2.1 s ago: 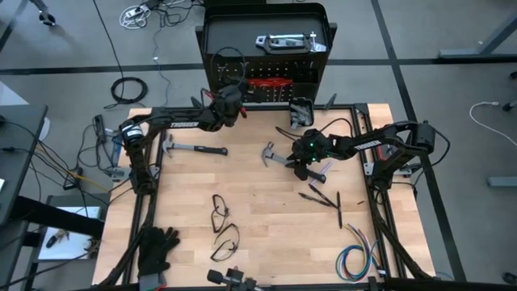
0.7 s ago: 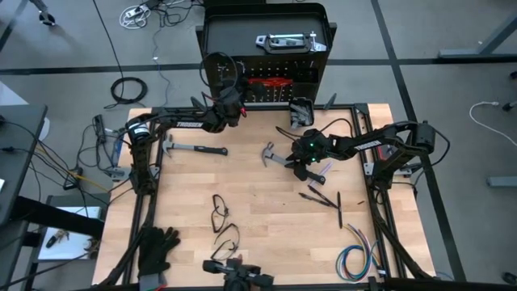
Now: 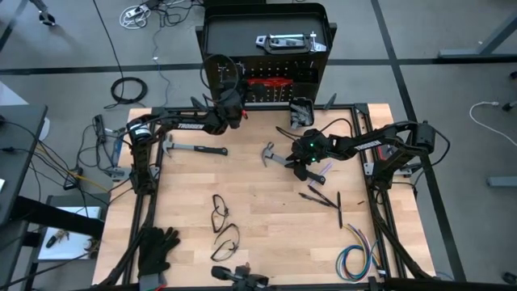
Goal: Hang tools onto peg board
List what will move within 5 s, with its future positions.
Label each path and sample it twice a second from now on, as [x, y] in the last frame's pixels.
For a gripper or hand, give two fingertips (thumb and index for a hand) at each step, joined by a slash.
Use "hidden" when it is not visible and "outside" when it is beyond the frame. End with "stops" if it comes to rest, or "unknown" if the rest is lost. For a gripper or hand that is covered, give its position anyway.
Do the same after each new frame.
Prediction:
robot's left gripper: [245, 72]/[245, 72] [251, 72]/[251, 72] [250, 74]/[256, 74] [253, 76]/[262, 77] [253, 77]/[263, 81] [253, 93]/[259, 101] [251, 86]/[257, 93] [252, 83]/[259, 91] [255, 84]/[259, 89] [255, 84]/[257, 86] [255, 87]/[255, 87]

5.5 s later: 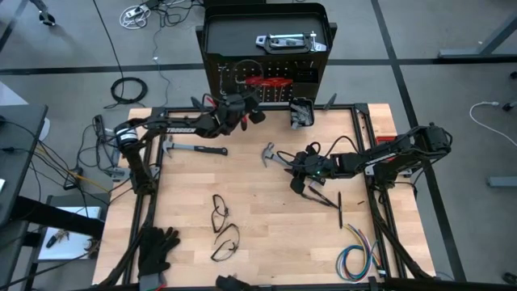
robot's left gripper: [253, 88]/[253, 88] [249, 120]/[251, 122] [248, 125]/[250, 128] [257, 117]/[259, 121] [259, 96]/[265, 104] [255, 87]/[261, 95] [255, 86]/[260, 93] [256, 87]/[259, 93] [258, 88]/[259, 93] [259, 86]/[260, 88] [256, 87]/[256, 90]
robot's right gripper: [285, 170]/[287, 164] [285, 172]/[288, 166] [284, 172]/[286, 166] [284, 171]/[286, 166] [288, 171]/[290, 165] [299, 161]/[303, 157] stops

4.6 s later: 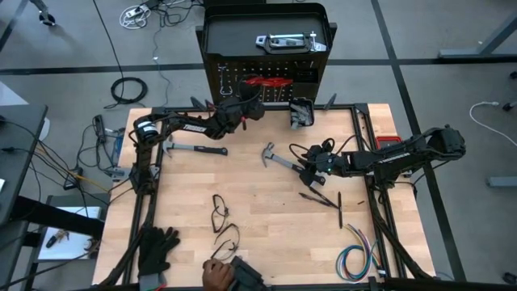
hand on the left: [233, 276]/[229, 265] [232, 277]/[228, 265] [231, 278]/[227, 266] [232, 280]/[227, 269] [233, 283]/[228, 273] outside outside outside outside outside [240, 287]/[240, 276]
robot's left gripper: [259, 85]/[260, 87] [255, 87]/[256, 90] [256, 87]/[256, 89] [256, 89]/[256, 89] [256, 92]/[256, 92] [253, 95]/[254, 95] [255, 112]/[256, 113] [259, 105]/[263, 108] [253, 96]/[260, 100] [255, 92]/[261, 96] [254, 90]/[257, 92]

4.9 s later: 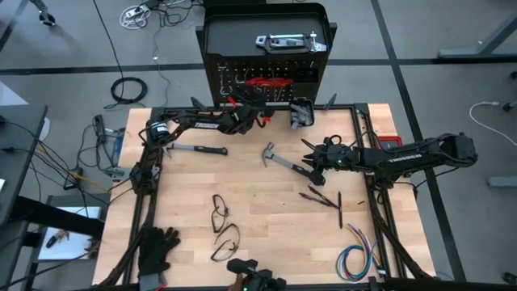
large red T-handle hex key: [256, 85] [258, 86] [260, 86] [260, 88] [260, 90] hidden [268, 138] stops
small red T-handle hex key: [264, 86] [264, 88] hidden hidden hidden hidden hidden [245, 124] [245, 124] hidden hidden
robot's left gripper: [253, 90]/[258, 92] [255, 91]/[255, 91] [256, 95]/[256, 95] [256, 96]/[256, 97] [256, 98]/[257, 98] [255, 100]/[258, 103] [254, 110]/[259, 115] [251, 148]/[252, 155] [256, 147]/[258, 154] [258, 133]/[261, 139] [261, 135]/[265, 140]
robot's right gripper: [302, 160]/[304, 157] [303, 161]/[304, 158] [303, 161]/[304, 158] [303, 162]/[304, 159] [302, 164]/[303, 160] [302, 164]/[303, 161] [302, 164]/[303, 161] [303, 167]/[303, 165] [304, 173]/[304, 171] [302, 172]/[302, 170] [300, 170]/[300, 168]

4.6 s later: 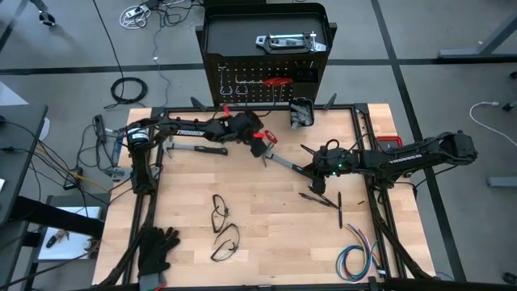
large red T-handle hex key: [269, 139] [270, 141] [271, 143] [273, 138] [276, 127] [271, 112] [256, 87] [253, 82] stops
robot's left gripper: [258, 132]/[262, 137] [261, 139]/[264, 143] [261, 148]/[262, 149] [261, 139]/[261, 139] [269, 129]/[269, 129] [266, 115]/[266, 115] [253, 96]/[253, 96] [249, 89]/[249, 89] [250, 94]/[253, 95] [252, 110]/[259, 115] [261, 139]/[264, 146]

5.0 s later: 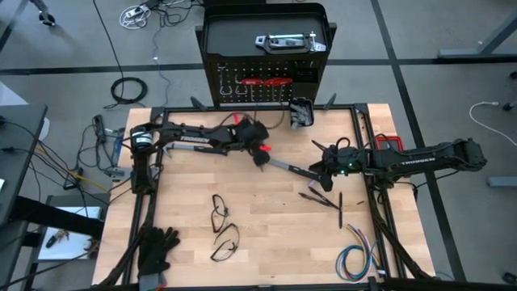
hand on the right: outside outside outside outside outside [289, 288]/[283, 272] [294, 284]/[285, 270] [303, 283]/[295, 272] [301, 286]/[291, 275] [287, 281]/[284, 267] [270, 264]/[287, 246]
robot's left gripper: [261, 139]/[264, 146] [260, 153]/[262, 161] [243, 168]/[246, 175] [231, 166]/[234, 173] [221, 150]/[225, 158] [221, 147]/[226, 154] [221, 147]/[226, 154] [221, 147]/[225, 154] [220, 149]/[225, 156] [220, 150]/[225, 157] [221, 154]/[225, 160]
robot's right gripper: [309, 169]/[310, 167] [292, 162]/[293, 161] [253, 150]/[254, 148] [257, 148]/[258, 144] [255, 137]/[257, 129] [252, 130]/[255, 123] [254, 128]/[256, 121] [268, 131]/[269, 125] [269, 138]/[269, 131] [262, 127]/[259, 121] [262, 121]/[259, 119]

